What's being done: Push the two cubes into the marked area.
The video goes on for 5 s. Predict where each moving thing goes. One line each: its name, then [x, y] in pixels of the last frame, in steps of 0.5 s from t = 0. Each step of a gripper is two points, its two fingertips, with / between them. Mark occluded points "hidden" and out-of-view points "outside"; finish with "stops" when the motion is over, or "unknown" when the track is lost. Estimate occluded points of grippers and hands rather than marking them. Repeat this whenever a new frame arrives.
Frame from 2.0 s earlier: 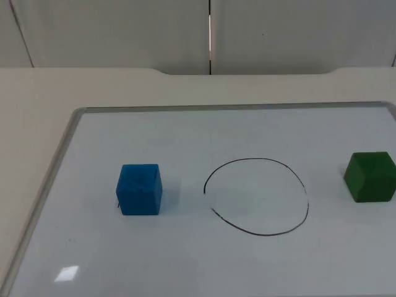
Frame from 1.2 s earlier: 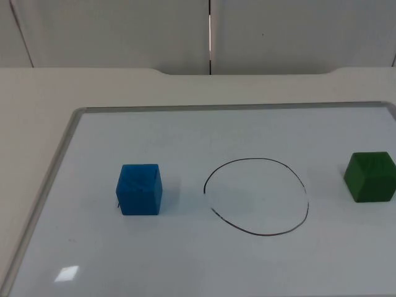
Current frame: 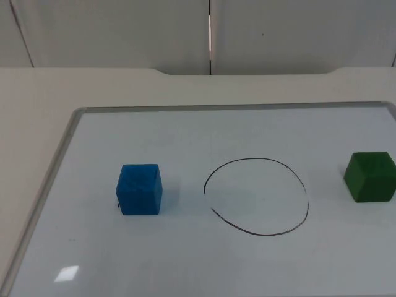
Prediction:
blue cube: [139, 189] [139, 189] [139, 189] [139, 189] [139, 189] [139, 189] [140, 189] [142, 189] [143, 189] [154, 190] [159, 191]
robot's left gripper: outside outside [12, 146]/[39, 134] [59, 153]/[59, 153] [102, 146]/[102, 146] [91, 171]/[91, 171] [94, 186]/[94, 186] [97, 203]/[97, 203] [118, 200]/[118, 200] [132, 198]/[132, 198] [138, 201]/[138, 201]

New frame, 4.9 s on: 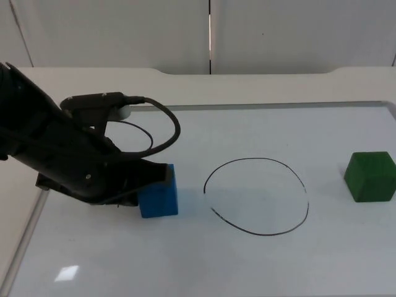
blue cube: [157, 191] [165, 191] [176, 192] [187, 193] [196, 194] [205, 194] [216, 192] [226, 194] [235, 193] [237, 193] [244, 194]
robot's left gripper: [135, 200]/[135, 200] [143, 198]/[143, 198] [155, 193]/[155, 193] [165, 199]/[165, 199] [170, 208]/[170, 208] [177, 203]/[177, 203] [194, 197]/[194, 197] [205, 199]/[205, 199] [214, 200]/[214, 200] [215, 201]/[215, 201] [224, 199]/[224, 199]

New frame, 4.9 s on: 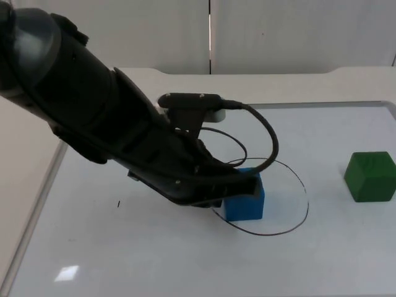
robot's left gripper: [221, 202]/[221, 202] [224, 197]/[224, 197] [200, 122]/[200, 122] [169, 31]/[169, 31] outside [48, 51]/[48, 51] outside outside outside stops

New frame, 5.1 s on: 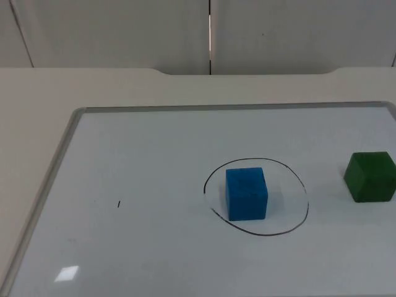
green cube: [372, 177] [372, 177] [372, 177] [372, 177] [371, 177] [365, 178] [359, 178] [349, 178] [339, 178] [328, 178] [314, 179]
robot's right gripper: outside outside outside outside outside outside outside outside [382, 173]/[383, 173] [374, 173]/[375, 173] [360, 172]/[360, 172]

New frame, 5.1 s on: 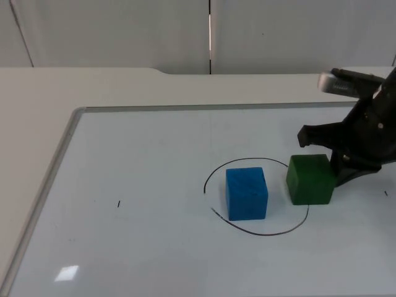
green cube: [311, 179] [308, 180] [286, 181] stops
robot's right gripper: [357, 173]/[358, 173] [354, 172]/[354, 172] [330, 167]/[331, 167] [334, 168]/[334, 168] [376, 71]/[376, 71] outside outside outside outside outside outside

